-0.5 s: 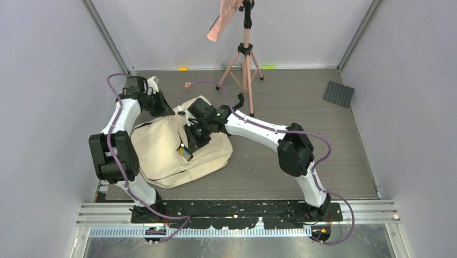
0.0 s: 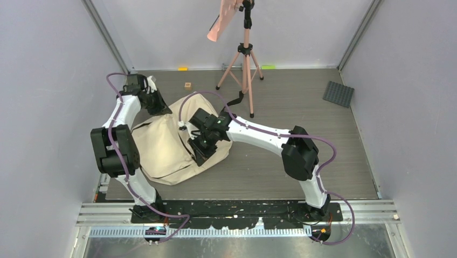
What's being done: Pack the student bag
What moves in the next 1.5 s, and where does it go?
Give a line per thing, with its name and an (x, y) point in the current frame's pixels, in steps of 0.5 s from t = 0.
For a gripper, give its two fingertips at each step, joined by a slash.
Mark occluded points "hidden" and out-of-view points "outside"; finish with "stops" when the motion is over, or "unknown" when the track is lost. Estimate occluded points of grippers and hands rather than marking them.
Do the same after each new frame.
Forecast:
robot's left gripper: (170, 112)/(170, 111) (160, 108)/(171, 103) (144, 104)/(162, 97) (130, 125)/(150, 114)
robot's right gripper: (199, 166)/(199, 166) (198, 170)/(204, 165) (211, 145)/(222, 140) (284, 120)/(299, 123)

